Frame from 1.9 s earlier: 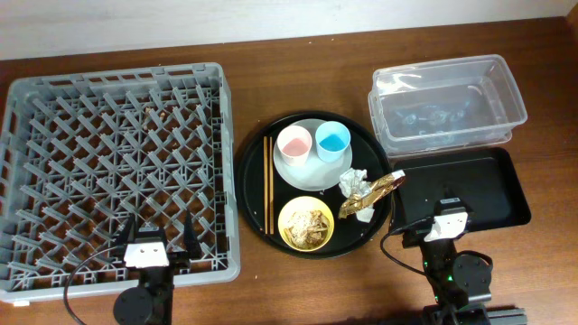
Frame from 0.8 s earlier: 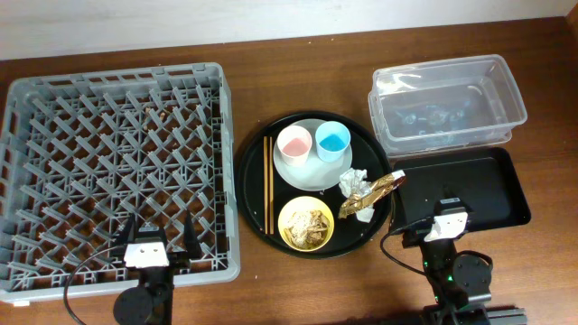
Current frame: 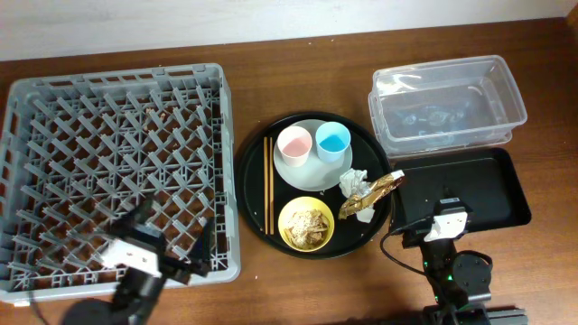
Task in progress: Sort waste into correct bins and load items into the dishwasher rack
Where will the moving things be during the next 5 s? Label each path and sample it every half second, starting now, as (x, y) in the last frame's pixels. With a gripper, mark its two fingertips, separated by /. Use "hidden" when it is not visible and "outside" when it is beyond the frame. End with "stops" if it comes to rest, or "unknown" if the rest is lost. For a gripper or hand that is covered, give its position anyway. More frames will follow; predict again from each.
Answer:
wooden chopstick: (266, 185) (266, 185) (266, 185) (266, 185) (266, 185) (266, 185) (266, 185) (257, 182) (237, 173) (217, 165) (206, 159)
robot's left gripper: (155, 194)/(210, 214) (194, 151)/(225, 150) (262, 170)/(277, 171) (266, 183)/(270, 183) (263, 182)/(268, 183) (253, 177)/(263, 176) (260, 175)/(269, 174) (261, 179)/(265, 178) (257, 155)/(257, 155) (197, 137)/(197, 137) (205, 147)/(205, 147)

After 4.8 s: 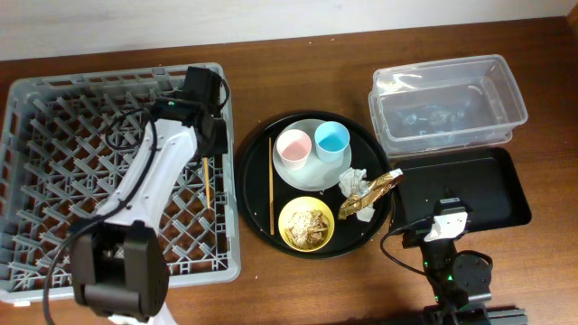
wooden chopstick: (271, 185) (271, 185) (271, 185) (271, 185) (271, 185) (257, 181) (234, 173) (211, 166) (218, 170) stops
robot's left gripper: (204, 146)/(204, 146) (202, 147)/(209, 147) (231, 140)/(245, 140) (264, 180)/(274, 180) (265, 187)/(275, 187) (269, 189)/(269, 189) (232, 157)/(232, 157) (209, 160)/(209, 160) (205, 167)/(221, 165) (183, 154)/(227, 149) (180, 161)/(229, 155)
robot's right gripper: (396, 193)/(444, 185) (396, 193)/(443, 185) (396, 193)/(443, 185) (396, 193)/(443, 185) (396, 193)/(444, 185) (396, 193)/(444, 185) (396, 193)/(443, 185) (396, 193)/(443, 185) (396, 193)/(443, 185) (396, 193)/(443, 185) (394, 205)/(443, 187)

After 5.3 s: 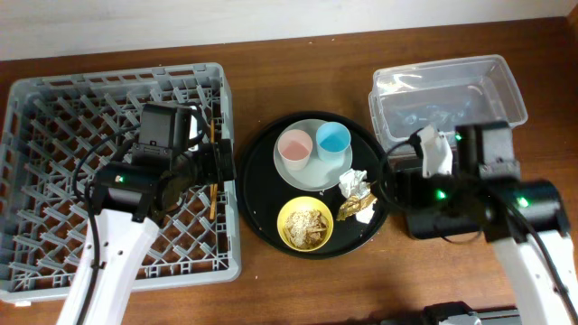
gold foil wrapper: (370, 195) (370, 195) (369, 196) (414, 144) (447, 110) (449, 118) (452, 126) stops
crumpled white napkin: (361, 194) (361, 194) (362, 196) (363, 195) (363, 195) (363, 195) (363, 195) (364, 193) (417, 105) (429, 113) (434, 112)
robot's right gripper: (374, 189)/(406, 185) (372, 192)/(390, 203) (374, 193)/(378, 195) (418, 110)/(418, 110) (429, 89)/(462, 110) (395, 147)/(431, 154) (345, 191)/(378, 186) (364, 199)/(368, 198) (423, 84)/(430, 85) (376, 152)/(383, 152) (318, 218)/(320, 217)

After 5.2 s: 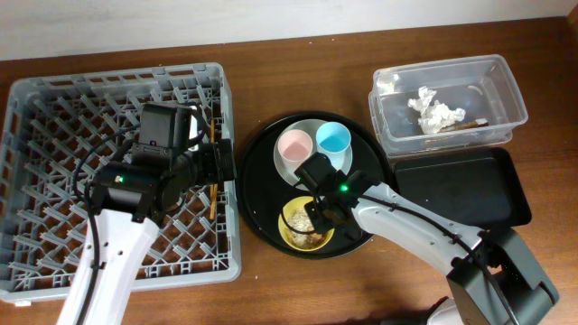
yellow bowl: (305, 224) (336, 209) (344, 207) (345, 209) (346, 212) (354, 211) (392, 195) (430, 179) (458, 168) (422, 179) (377, 190)
food scraps: (306, 228) (337, 214) (344, 212) (346, 214) (347, 217) (356, 217) (396, 211) (436, 204) (468, 198) stops
robot's right gripper: (328, 212)/(328, 212) (358, 195)/(361, 194) (313, 224)/(328, 215) (313, 220)/(321, 216) (321, 225)/(324, 223) (327, 223)/(327, 223) (407, 160)/(407, 160) (480, 158)/(480, 158) (474, 160)/(474, 160) (470, 163)/(470, 163) (362, 188)/(362, 188)

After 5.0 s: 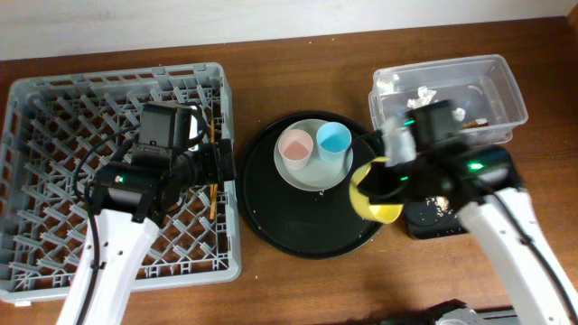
yellow bowl: (377, 190) (349, 201) (321, 211) (315, 213) stops
pink cup: (294, 149) hidden hidden hidden hidden (348, 134) (316, 140) (297, 144) (302, 148) (302, 150) (305, 157)
robot's left gripper: (181, 161)/(229, 155) (181, 161)/(229, 155) (181, 161)/(229, 155) (181, 161)/(229, 155) (181, 161)/(229, 155) (270, 126)/(296, 149) (295, 140)/(298, 173) (296, 143)/(297, 170) stops
robot's right gripper: (362, 188)/(362, 188) (301, 217)/(305, 215) (275, 158)/(289, 148) (285, 161)/(290, 157) (287, 133)/(287, 133) (353, 140)/(353, 140) (328, 151)/(328, 151) (316, 160)/(315, 155) (336, 140)/(336, 133) (344, 151)/(344, 149) (330, 175)/(330, 175)

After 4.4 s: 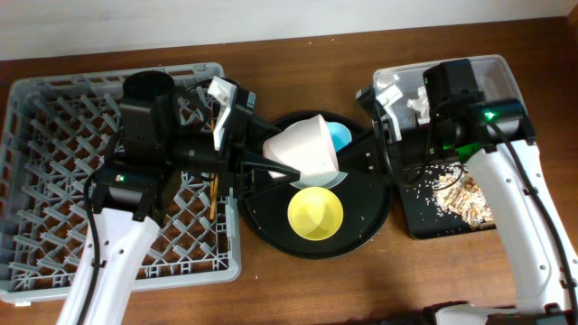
pink cup: (302, 148) (304, 155) (272, 135) (216, 119) (181, 132) stops
robot's left gripper: (298, 146)/(297, 173) (298, 146)/(297, 173) (284, 132)/(287, 157) (149, 125)/(177, 120) (156, 133)/(182, 128) (156, 127)/(181, 122) (153, 124)/(178, 118) (144, 120)/(180, 111) (166, 176)/(208, 166) stops
robot's right gripper: (331, 164)/(332, 161) (344, 161)/(344, 161) (330, 177)/(330, 177) (367, 174)/(367, 174) (367, 175)/(367, 175) (367, 175)/(367, 175) (367, 175)/(367, 175) (365, 170)/(367, 169) (317, 155)/(326, 147) (320, 150)/(325, 145) (324, 152)/(324, 151)

